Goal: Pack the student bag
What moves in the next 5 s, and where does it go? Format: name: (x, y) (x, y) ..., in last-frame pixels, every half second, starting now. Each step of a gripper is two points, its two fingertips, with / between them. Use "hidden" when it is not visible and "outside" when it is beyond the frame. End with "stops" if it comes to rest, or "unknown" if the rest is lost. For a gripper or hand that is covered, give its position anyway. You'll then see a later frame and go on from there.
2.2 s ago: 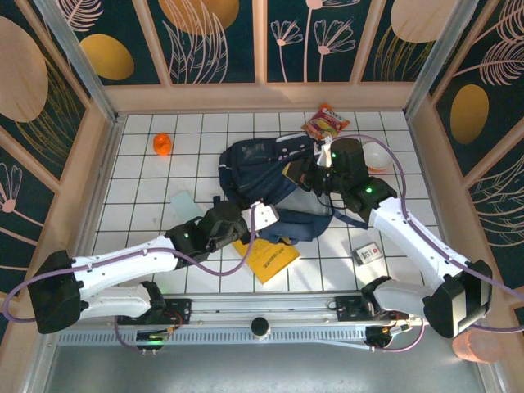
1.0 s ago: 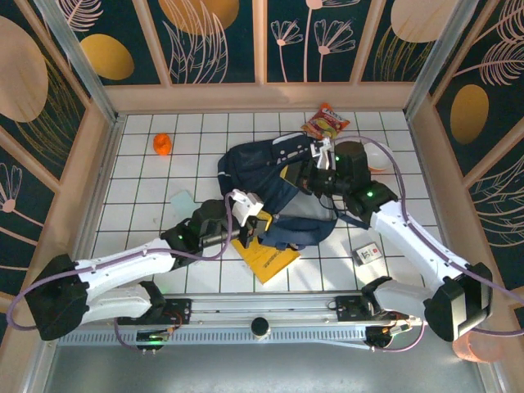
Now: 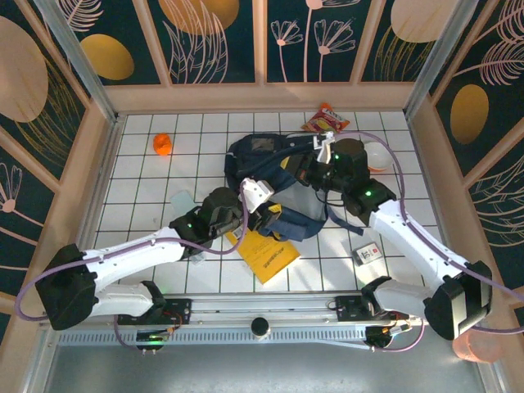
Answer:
navy blue backpack: (279, 185) (286, 182) (292, 180) (290, 187) (291, 195) (292, 199) stops
robot's left gripper: (262, 186)/(277, 204) (242, 187)/(261, 199) (231, 192)/(254, 205) (228, 180)/(248, 197) (243, 192)/(250, 215) (253, 205)/(255, 221) (250, 203)/(254, 223) (253, 213)/(255, 234) (263, 218)/(264, 231) (265, 224)/(265, 224) (251, 211)/(251, 211)
robot's right gripper: (282, 164)/(283, 164) (294, 140)/(295, 141) (305, 131)/(305, 131) (300, 143)/(301, 144) (300, 160)/(301, 160) (300, 163)/(300, 163) (303, 167)/(303, 167) (305, 173)/(306, 173) (305, 172)/(305, 172) stops

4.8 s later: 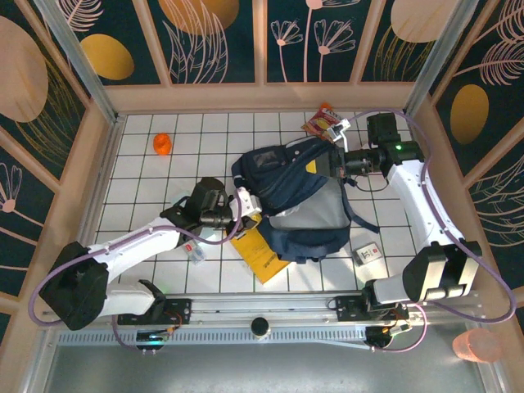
navy blue backpack: (292, 197) (294, 204) (291, 195) (279, 173) (276, 162) (278, 160) stops
yellow book: (262, 246) (262, 246) (262, 246) (262, 246) (262, 246) (262, 246) (260, 245) (257, 244) (250, 240) stops
robot's left gripper: (259, 218)/(259, 218) (232, 193)/(232, 193) (225, 157)/(240, 169) (229, 129)/(251, 150) (209, 182)/(230, 180) (213, 231)/(230, 222) (223, 247)/(237, 238) (230, 250)/(243, 241) (231, 247)/(242, 239) (230, 242)/(242, 234) (226, 247)/(238, 240)
robot's right gripper: (307, 169)/(307, 169) (308, 164)/(308, 164) (307, 143)/(307, 143) (286, 122)/(286, 122) (304, 149)/(316, 156) (321, 185)/(336, 191) (277, 249)/(288, 248) (282, 251)/(291, 251) (254, 257)/(258, 257) (256, 245)/(269, 244) (269, 252)/(278, 252)

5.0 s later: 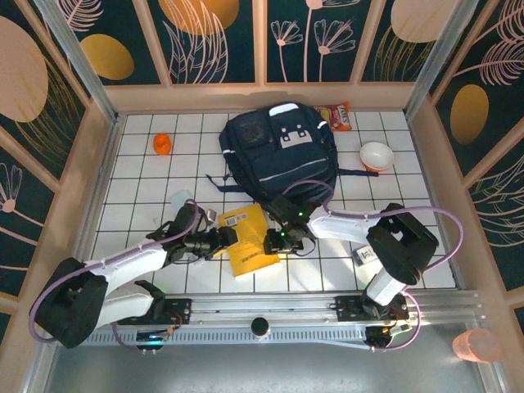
yellow book: (248, 240) (234, 236) (231, 236) (232, 236) (234, 235) (233, 234) (234, 234) (235, 233) (228, 225) (228, 195) (262, 173)
robot's left gripper: (226, 248)/(238, 240) (236, 235)/(244, 229) (212, 239)/(227, 232) (210, 249)/(224, 243) (212, 254)/(226, 247) (212, 254)/(226, 247) (212, 254)/(226, 247) (215, 253)/(228, 246) (226, 246)/(236, 239) (227, 218)/(230, 218) (232, 185)/(234, 189)
robot's right gripper: (269, 252)/(278, 252) (254, 255)/(256, 255) (259, 251)/(261, 252) (251, 241)/(261, 242) (255, 248)/(260, 249) (244, 239)/(251, 241) (243, 228)/(254, 232) (251, 245)/(259, 247) (246, 238)/(250, 240) (255, 211)/(267, 213) (300, 164)/(318, 156)

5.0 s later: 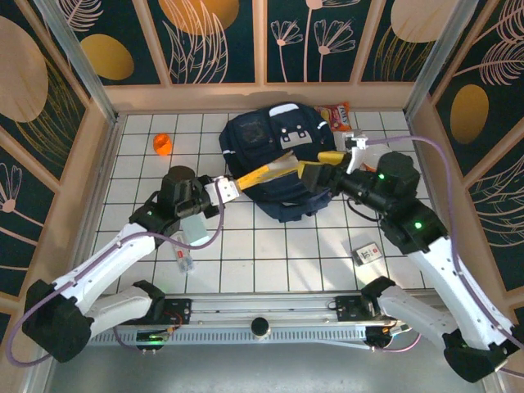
yellow book: (262, 173) (275, 178) (278, 169) (292, 150) (274, 154) (262, 152) (259, 146) (261, 144) (264, 143) (363, 155) (356, 171)
robot's left gripper: (232, 185)/(234, 189) (242, 183)/(243, 188) (243, 166)/(251, 187) (235, 169)/(250, 164) (252, 175)/(253, 157) (250, 154)/(250, 152) (250, 152)/(251, 149) (250, 143)/(250, 141) (256, 148)/(256, 146) (262, 150)/(278, 156) (287, 163)/(299, 183)
robot's right gripper: (299, 164)/(318, 156) (287, 187)/(301, 158) (290, 169)/(291, 166) (302, 154)/(304, 150) (284, 161)/(285, 158) (284, 173)/(295, 152) (301, 158)/(314, 163) (285, 159)/(287, 176) (283, 155)/(283, 157) (370, 166)/(370, 169) (367, 180)/(367, 183)

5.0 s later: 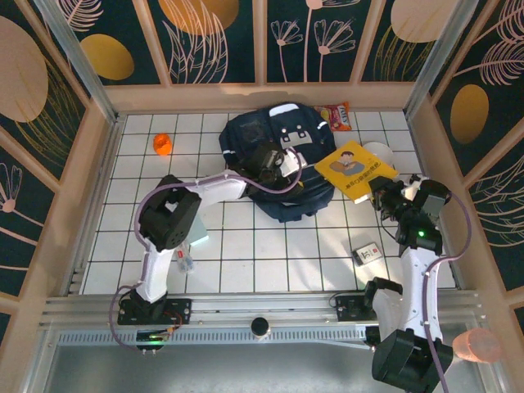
navy blue backpack: (279, 159) (282, 163) (285, 168) (287, 170) (287, 170) (287, 171) (287, 172) (287, 173) (287, 171) (287, 166) (287, 161)
yellow book: (356, 171) (340, 173) (323, 176) (304, 170) (296, 158) (292, 158) (292, 161) hidden hidden hidden hidden
robot's left gripper: (287, 163)/(299, 183) (284, 162)/(284, 162) (289, 128)/(289, 128) (290, 132)/(290, 132) (293, 132)/(293, 132) (291, 131)/(291, 131) (290, 131)/(291, 131) (233, 132)/(251, 135) (206, 163)/(223, 159) (214, 173)/(228, 171) (231, 179)/(242, 181)
robot's right gripper: (367, 180)/(367, 183) (379, 191)/(379, 195) (349, 192)/(349, 195) (314, 182)/(314, 185) (303, 161)/(304, 164) (299, 166)/(301, 183) (313, 164)/(323, 180) (304, 164)/(328, 160) (281, 230)/(292, 209) (287, 194)/(287, 193) (296, 177)/(296, 176)

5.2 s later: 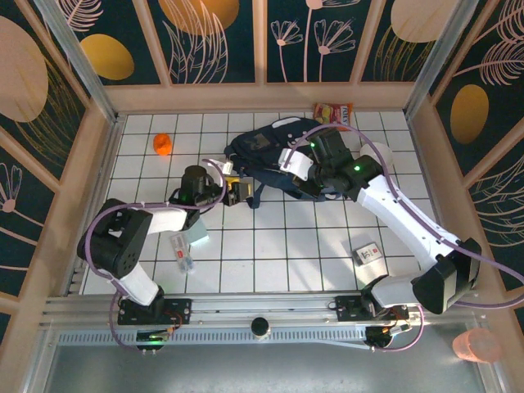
navy blue backpack: (287, 159) (287, 159) (286, 159) (283, 165) (282, 169) (282, 170) (281, 169) (281, 168) (280, 167) (280, 167) (277, 170)
robot's left gripper: (239, 181)/(249, 185) (247, 176)/(247, 176) (250, 183)/(250, 183) (262, 195)/(262, 195) (259, 204)/(259, 204) (261, 211)/(261, 211) (264, 214)/(264, 214) (280, 220)/(280, 220) (245, 175)/(255, 192) (244, 183)/(243, 203) (260, 217)/(260, 217)
robot's right gripper: (296, 177)/(296, 176) (296, 177)/(297, 176) (293, 178)/(293, 177) (273, 186)/(277, 179) (295, 206)/(310, 195) (301, 211)/(315, 220) (307, 214)/(313, 222) (298, 211)/(300, 214) (312, 198)/(321, 206) (317, 199)/(326, 207) (313, 188)/(322, 196)

